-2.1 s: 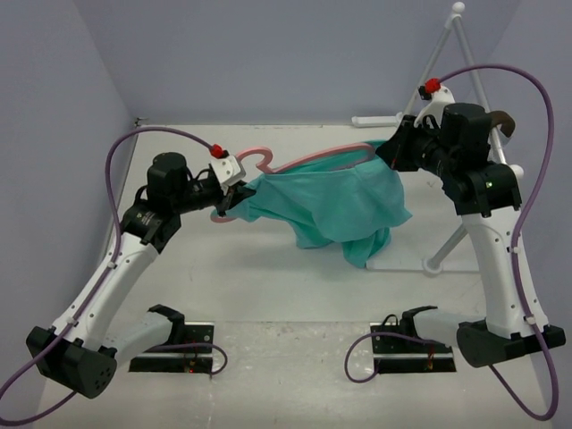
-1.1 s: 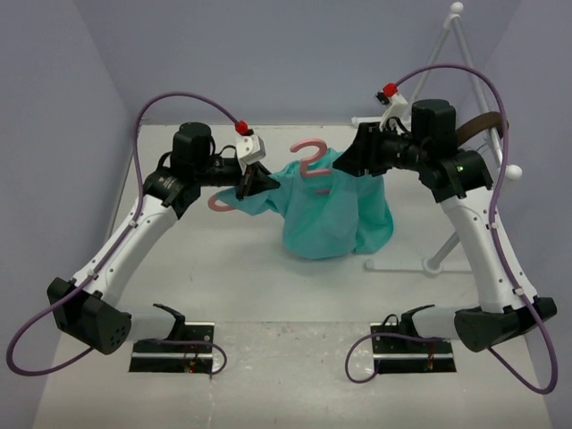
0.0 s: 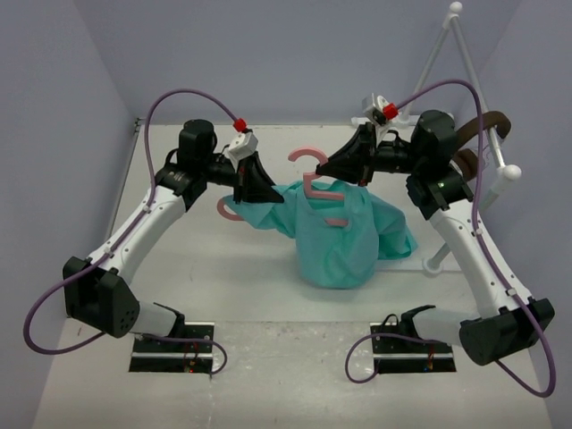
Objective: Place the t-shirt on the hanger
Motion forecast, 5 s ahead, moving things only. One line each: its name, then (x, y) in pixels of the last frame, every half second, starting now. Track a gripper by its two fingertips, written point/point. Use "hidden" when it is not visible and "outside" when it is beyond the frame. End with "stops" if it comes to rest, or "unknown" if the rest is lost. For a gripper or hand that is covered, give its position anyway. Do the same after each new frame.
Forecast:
teal t-shirt: (332, 227) (334, 225) (349, 221) (340, 214) (333, 218) (313, 219) (313, 230) (307, 238) (298, 235) (279, 209) (271, 198)
pink hanger: (311, 198) (317, 193) (335, 180) (328, 182) (319, 183) (306, 186) (301, 197) (291, 207) (284, 205) (265, 184) (257, 171)
robot's left gripper: (285, 197)/(284, 199) (257, 163)/(269, 191) (252, 171)/(255, 176) (238, 162)/(239, 164) (227, 159)/(227, 159) (212, 164)/(212, 164) (215, 122)/(242, 146) (293, 151)/(294, 176) (293, 166)/(293, 166) (261, 131)/(261, 131) (254, 122)/(254, 123)
robot's right gripper: (316, 169)/(316, 169) (336, 156)/(337, 155) (345, 145)/(345, 144) (341, 147)/(342, 147) (339, 150)/(340, 150) (334, 158)/(334, 157) (321, 168)/(321, 168) (307, 179)/(307, 178) (300, 180)/(300, 179) (321, 190)/(342, 166) (308, 197)/(319, 189)

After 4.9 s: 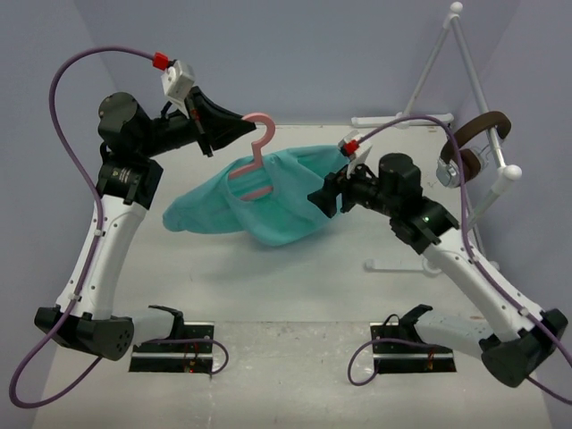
teal t-shirt: (272, 196) (271, 203) (272, 209) (277, 210) (285, 209) (279, 208) (267, 198) (264, 194) (271, 194) (268, 199) (280, 208)
pink hanger: (257, 171) (258, 174) (260, 179) (262, 184) (265, 187) (260, 175) (253, 158) (250, 156) (252, 159) (257, 158) (276, 170)
robot's left gripper: (254, 123)/(254, 123) (254, 123)/(255, 124) (257, 129)/(258, 130) (262, 136)/(262, 137) (266, 151)/(266, 151) (259, 137)/(259, 137) (236, 104)/(236, 104) (235, 105)/(235, 105) (240, 111)/(240, 112) (248, 111)/(248, 111) (275, 124)/(275, 124)
robot's right gripper: (310, 196)/(327, 181) (310, 192)/(321, 183) (312, 183)/(313, 182) (333, 167)/(333, 167) (349, 136)/(349, 136) (339, 157)/(366, 146) (361, 184)/(381, 173) (349, 167)/(351, 166) (382, 141)/(382, 141) (365, 163)/(390, 153) (352, 152)/(368, 129)

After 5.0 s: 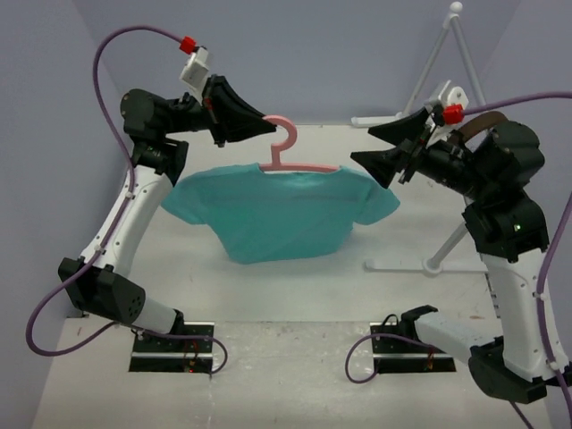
teal t-shirt: (280, 208) (296, 222) (299, 220) (304, 213) (334, 195) (371, 171) (398, 165) (405, 163) (410, 164) (412, 162) (413, 161)
pink hanger: (276, 170) (290, 187) (294, 183) (307, 172) (362, 145) (418, 114) (450, 106) (454, 104) (451, 109) (454, 108) (456, 107)
robot's left gripper: (275, 124)/(275, 124) (301, 146)/(300, 146) (303, 139)/(303, 139) (308, 88)/(302, 119) (199, 87)/(228, 88) (173, 189)/(206, 191) (186, 209)/(218, 213) (185, 210)/(217, 216) (189, 211)/(220, 218) (194, 212)/(225, 221) (194, 212)/(225, 221)
robot's right gripper: (352, 152)/(368, 129) (319, 187)/(326, 169) (331, 200)/(333, 194) (343, 195)/(343, 194) (370, 167)/(371, 166) (409, 132)/(410, 133) (420, 117)/(421, 118) (427, 122)/(427, 123) (424, 127)/(425, 128) (418, 123)/(426, 133) (398, 92)/(424, 120)

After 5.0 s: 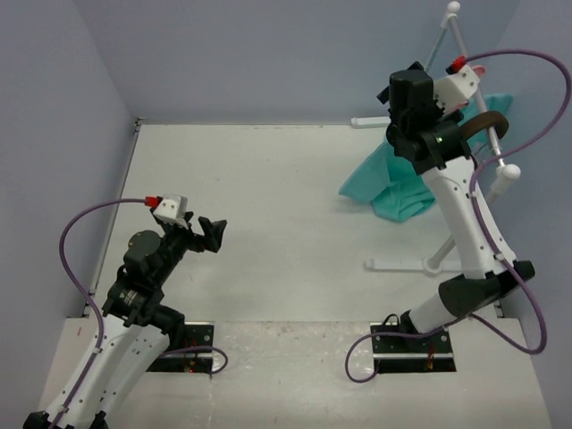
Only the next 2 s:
robot's left gripper: (194, 212)/(225, 220) (141, 218)/(176, 204) (136, 224)/(171, 212) (141, 220)/(178, 214) (146, 218)/(183, 214)
robot's right gripper: (399, 91)/(426, 120) (378, 180)/(413, 181) (414, 224)/(451, 228) (410, 231)/(446, 235) (409, 231)/(445, 235)

